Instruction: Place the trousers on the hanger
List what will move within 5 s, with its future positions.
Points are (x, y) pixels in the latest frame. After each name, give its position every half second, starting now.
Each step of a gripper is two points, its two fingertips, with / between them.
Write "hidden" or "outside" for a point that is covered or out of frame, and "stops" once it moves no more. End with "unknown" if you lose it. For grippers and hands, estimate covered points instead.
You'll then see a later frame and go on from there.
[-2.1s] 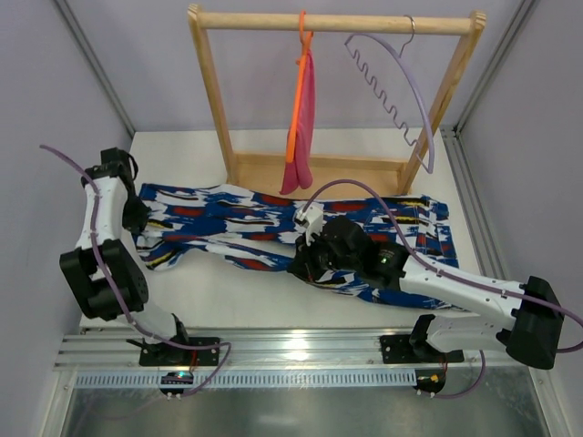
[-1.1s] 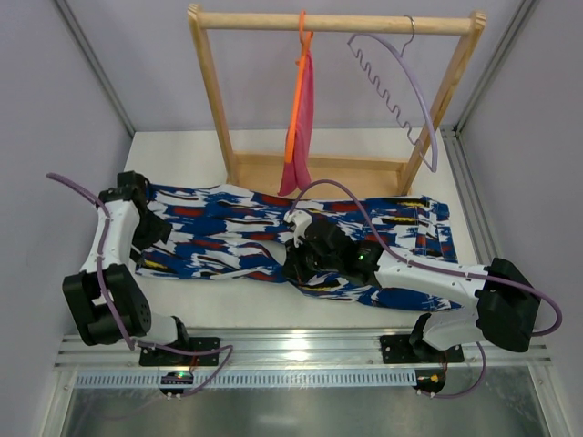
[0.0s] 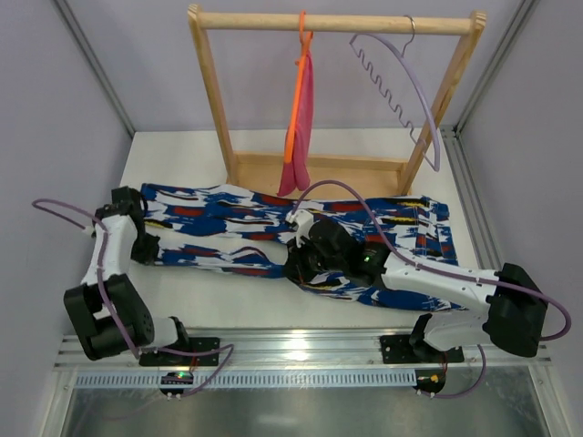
robot's left gripper: (152, 264)/(152, 264) (133, 256)/(133, 256) (126, 242)/(126, 242) (136, 226)/(138, 225) (128, 226)/(142, 215) (125, 253)/(145, 235) (136, 262)/(150, 247) (131, 262)/(131, 262) (142, 267)/(142, 267) (149, 257)/(149, 257) (148, 258)/(148, 258)
robot's right gripper: (284, 271)/(284, 271) (286, 265)/(286, 265) (280, 248)/(280, 248) (285, 244)/(287, 243) (291, 241)/(292, 240) (291, 241)/(305, 237) (329, 242)/(351, 246) (389, 244)/(407, 263) (455, 260)/(462, 284) (454, 292)/(459, 313) (449, 299)/(449, 300)

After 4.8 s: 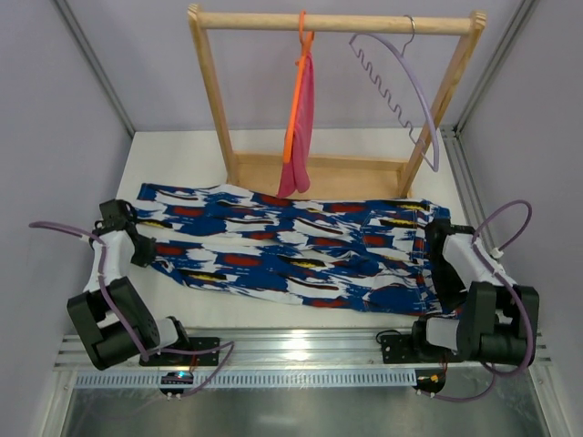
blue patterned trousers: (312, 249) (304, 242) (301, 246) (304, 249) (304, 249) (305, 248) (305, 248) (304, 252) (302, 257) stops
robot's left gripper: (153, 259)/(153, 259) (132, 253)/(132, 253) (117, 259)/(117, 259) (140, 264)/(150, 247) (142, 269)/(153, 250) (149, 281)/(158, 264) (150, 274)/(150, 274) (137, 274)/(137, 274) (120, 254)/(129, 239) (151, 245)/(160, 228) (155, 241)/(165, 224)
robot's right gripper: (446, 293)/(452, 311) (460, 271)/(460, 271) (463, 274)/(464, 275) (460, 268)/(468, 284) (461, 285)/(467, 301) (459, 296)/(464, 312) (469, 300)/(469, 300) (470, 297)/(473, 306) (427, 248)/(432, 256) (387, 269)/(391, 274) (388, 251)/(396, 257)

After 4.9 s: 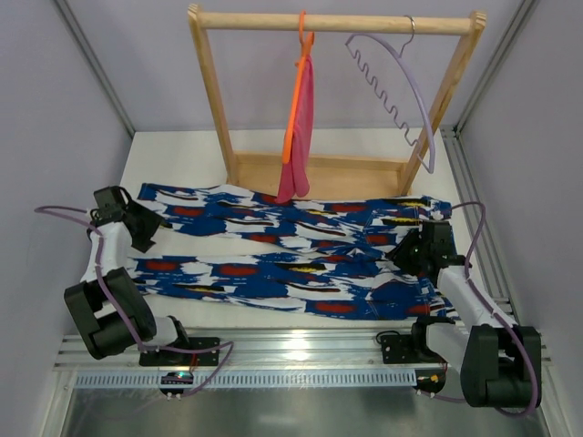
robot's left gripper: (155, 241)/(165, 224) (153, 236)/(163, 219) (159, 234)/(167, 217) (161, 229)/(169, 211) (154, 199)/(163, 181) (163, 202)/(171, 184) (162, 194)/(172, 176) (157, 188)/(168, 169) (155, 188)/(163, 171) (154, 193)/(159, 183) (161, 183)/(161, 183)
robot's right gripper: (387, 256)/(394, 262) (384, 270)/(389, 274) (386, 298)/(391, 301) (396, 263)/(407, 273) (446, 195)/(456, 212) (445, 187)/(451, 199) (435, 199)/(440, 209) (438, 207)/(439, 207) (446, 205)/(446, 205) (448, 204)/(448, 205) (447, 194)/(447, 194)

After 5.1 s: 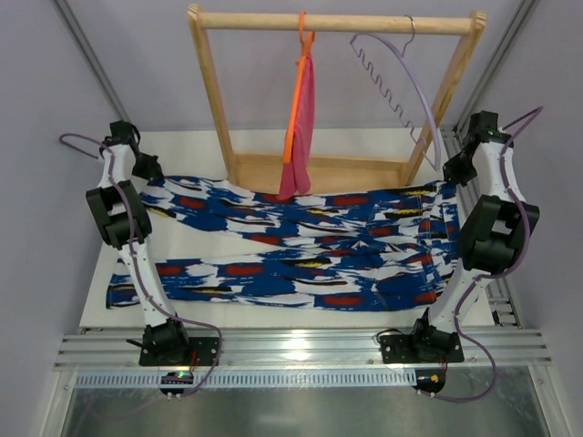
blue patterned trousers: (302, 249) (304, 240) (304, 240) (304, 243) (304, 252) (303, 256) (303, 259) (306, 264) (309, 270) (312, 276) (312, 276)
pink cloth: (300, 137) (300, 137) (300, 140) (298, 145) (298, 149) (299, 140) (301, 131) (302, 129) (302, 130) (302, 130) (296, 130)
orange hanger: (299, 89) (299, 89) (298, 89) (298, 89) (303, 88) (307, 85) stops
robot's left gripper: (162, 177)/(162, 177) (152, 156)/(152, 156) (137, 164)/(137, 164) (123, 188)/(123, 187) (121, 218)/(121, 217) (114, 213)/(114, 213) (112, 217)/(112, 217) (109, 235)/(109, 234) (82, 253)/(87, 223) (126, 256)/(134, 231) (138, 271)/(146, 250)
robot's right gripper: (448, 184)/(448, 184) (454, 168)/(454, 168) (468, 174)/(468, 174) (474, 192)/(474, 192) (475, 210)/(475, 210) (484, 214)/(485, 215) (489, 221)/(489, 221) (492, 242)/(492, 243) (506, 271)/(510, 288) (450, 247)/(457, 260) (443, 260)/(449, 273)

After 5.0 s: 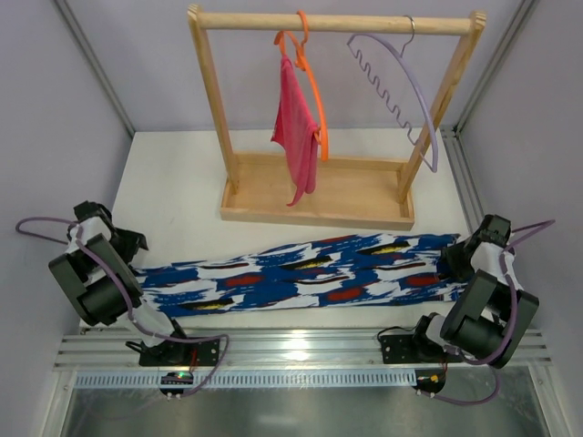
robot's left gripper: (138, 271)/(146, 250) (130, 250)/(139, 230) (142, 233)/(155, 214) (170, 249)/(183, 231) (170, 248)/(181, 230) (170, 248)/(181, 230) (155, 241)/(169, 223) (141, 253)/(152, 240) (125, 272)/(133, 261) (132, 273)/(134, 269) (133, 271)/(133, 271)
robot's right gripper: (443, 260)/(449, 273) (431, 232)/(439, 244) (465, 244)/(473, 258) (460, 260)/(466, 271) (467, 262)/(468, 263) (472, 295)/(473, 299) (467, 244)/(473, 253) (426, 262)/(432, 270) (427, 258)/(433, 266) stops

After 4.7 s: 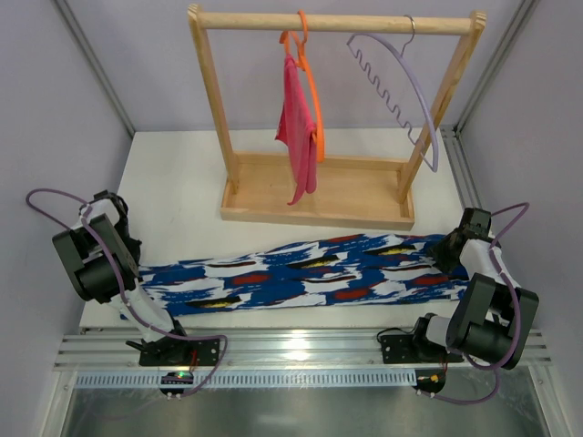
blue patterned trousers: (312, 276) (312, 273) (313, 271) (313, 264) (313, 264) (313, 264) (313, 265) (313, 265) (313, 264) (312, 263) (310, 260)
robot's left gripper: (134, 272)/(134, 272) (129, 266)/(129, 266) (134, 254)/(134, 254) (141, 233)/(141, 233) (140, 232)/(140, 232) (137, 238)/(137, 238) (138, 240)/(138, 240) (135, 237)/(135, 237) (135, 239)/(135, 239) (132, 233)/(132, 233) (132, 216)/(132, 216)
robot's right gripper: (428, 257)/(434, 265) (430, 257)/(436, 265) (431, 257)/(437, 265) (430, 250)/(438, 257) (351, 228)/(363, 226) (265, 236)/(274, 227) (243, 244)/(248, 234) (249, 246)/(254, 236) (254, 240)/(254, 239) (254, 233)/(254, 233) (254, 230)/(254, 230)

